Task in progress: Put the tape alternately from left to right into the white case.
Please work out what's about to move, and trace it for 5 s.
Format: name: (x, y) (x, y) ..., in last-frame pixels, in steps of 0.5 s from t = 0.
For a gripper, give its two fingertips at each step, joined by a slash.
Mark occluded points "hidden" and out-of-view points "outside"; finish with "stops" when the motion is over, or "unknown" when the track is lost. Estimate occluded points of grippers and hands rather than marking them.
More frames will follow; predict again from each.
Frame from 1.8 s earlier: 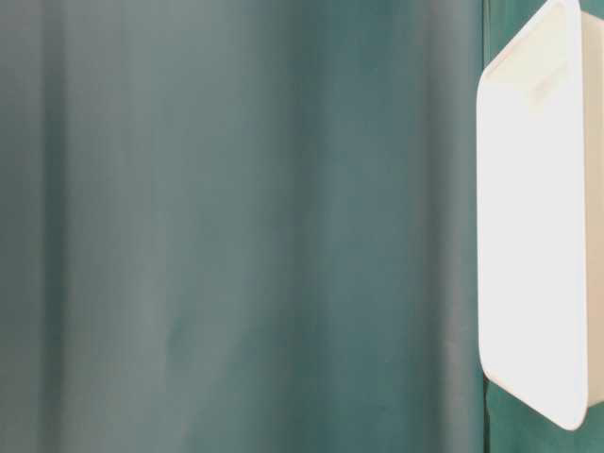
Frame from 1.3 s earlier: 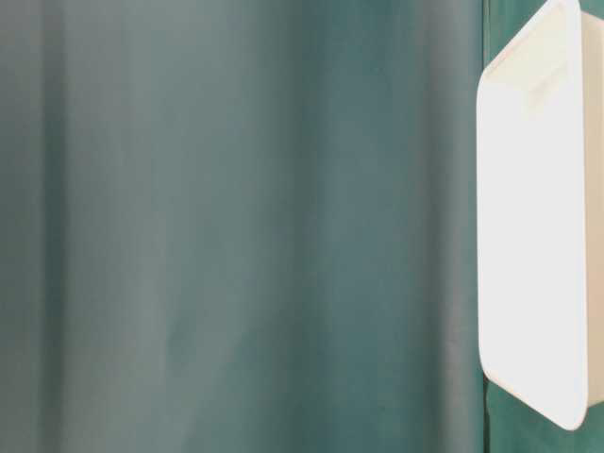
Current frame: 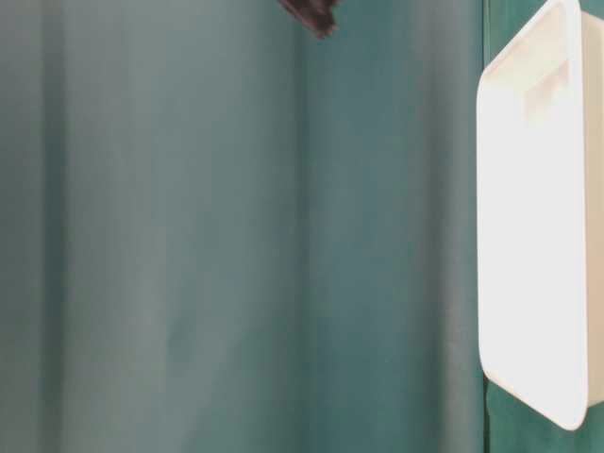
robot's left gripper: outside (397, 446)/outside (402, 442)/outside (404, 443)/outside (407, 444)/outside (412, 448)/outside outside stops
robot's right gripper: (319, 2)/(330, 35) (390, 44)/(387, 68) (412, 48)/(405, 74) (517, 75)/(494, 101) outside/(560, 145) outside outside outside outside outside outside

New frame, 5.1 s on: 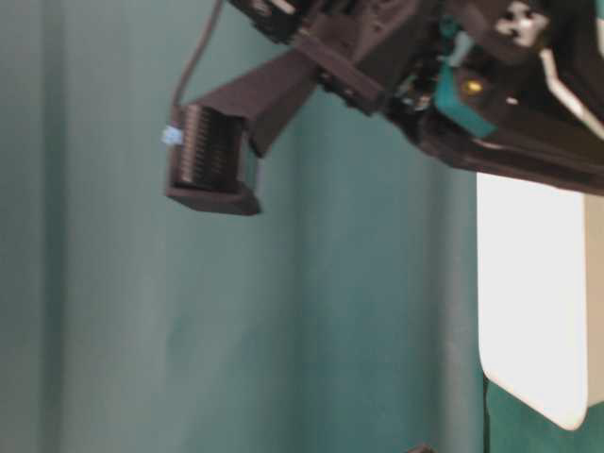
yellow tape roll: hidden hidden (581, 193) (538, 195) (496, 198) (483, 201) (512, 206) (542, 211) stops
robot's right gripper: outside outside/(601, 196) (523, 217)/(512, 212) (464, 215)/(457, 207) (445, 213)/(440, 203) (449, 205)/(444, 195) (456, 206)/(450, 195) (453, 220)/(439, 191) (456, 223)/(441, 194) (457, 216)/(438, 194) (481, 182)/(454, 178)

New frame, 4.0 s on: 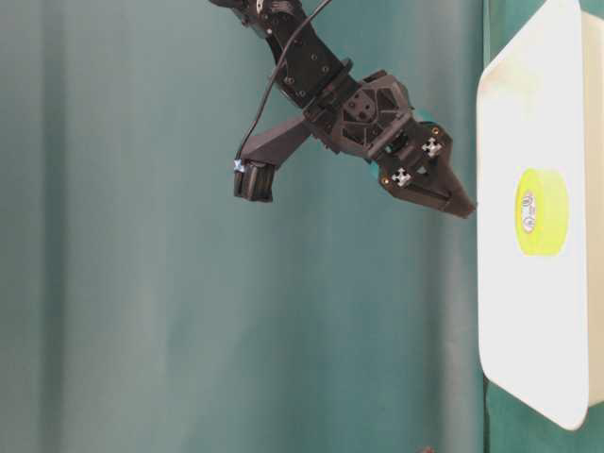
robot's left gripper: outside outside outside outside outside outside outside outside outside outside (572, 428)/(576, 431)
robot's right gripper: (456, 223)/(441, 194) (457, 216)/(438, 194) (481, 182)/(454, 178) (532, 109)/(492, 127) (533, 107)/(493, 126) (533, 110)/(493, 129) (546, 109)/(504, 128) (546, 110)/(503, 129) (545, 110)/(503, 129) (550, 109)/(506, 128) (551, 108)/(507, 127)

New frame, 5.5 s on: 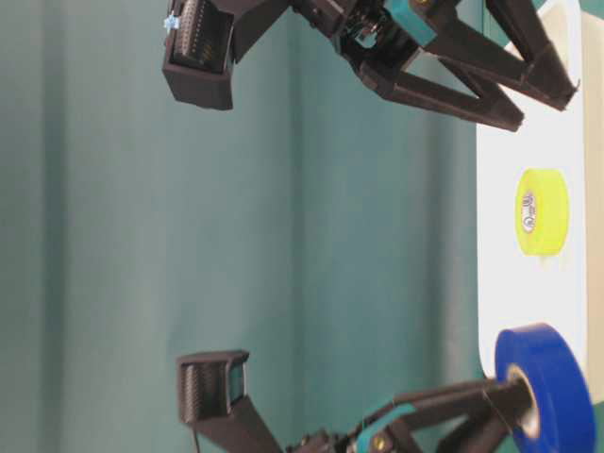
blue tape roll: (545, 396) (522, 335) (519, 308) (563, 292) stops
robot's left gripper: (512, 381)/(515, 382) (493, 326)/(496, 326) (489, 299)/(493, 299) (466, 297)/(514, 296) (468, 299)/(518, 301) (462, 312)/(517, 333) (490, 331)/(549, 361) (493, 334)/(554, 365) stops
robot's right gripper: (551, 108)/(507, 127) (544, 115)/(502, 134) (553, 115)/(509, 133) (563, 114)/(518, 133) (563, 114)/(518, 133) (565, 112)/(520, 132) (565, 112)/(520, 131) outside/(555, 96) outside outside outside

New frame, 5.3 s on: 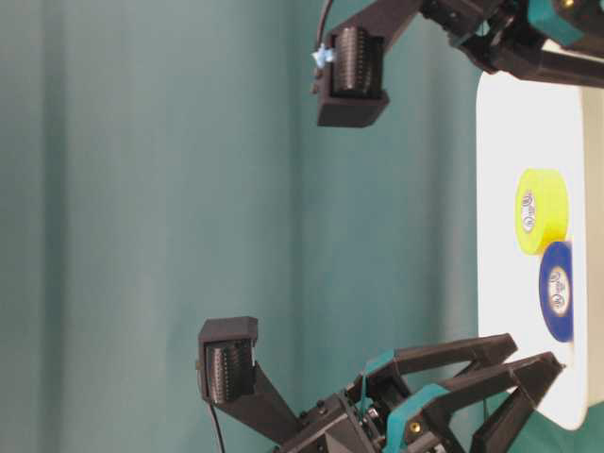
white tape roll: hidden hidden (542, 129) (512, 157) (503, 180) (498, 193) (546, 196) (562, 196) stops
robot's left gripper: (493, 334)/(553, 365) (493, 334)/(554, 365) (493, 334)/(554, 365) (492, 334)/(552, 364) (498, 339)/(555, 366) (501, 343)/(560, 370) (501, 343)/(560, 371) stops
robot's right gripper: outside outside (501, 150)/(489, 152) (472, 168)/(463, 164) (475, 192)/(465, 186) (471, 203)/(462, 197) (481, 211)/(453, 191) (500, 201)/(469, 185) (515, 166)/(476, 168) (556, 141)/(505, 157) outside/(539, 139)

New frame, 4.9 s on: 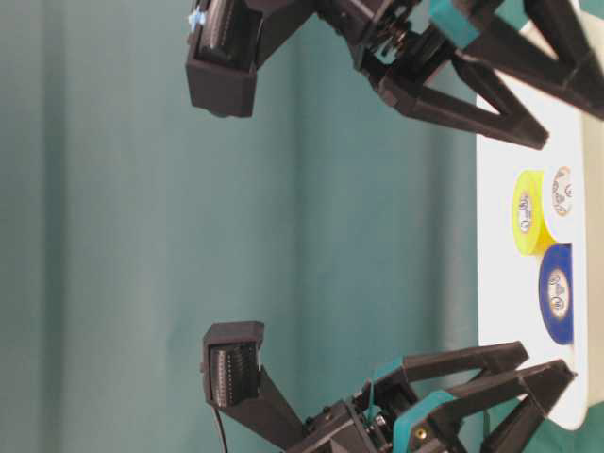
red tape roll: hidden hidden hidden hidden hidden hidden hidden hidden (602, 269) (589, 278) (526, 286)
robot's left gripper: (505, 343)/(565, 373) (504, 342)/(564, 372) (513, 346)/(570, 373) (579, 343)/outside outside outside outside outside outside (563, 297)/(564, 293) (491, 294)/(492, 291)
robot's right gripper: (596, 113)/(533, 144) outside/(549, 114) outside/(550, 114) outside/(553, 111) outside/(563, 101) outside/(565, 98) stops

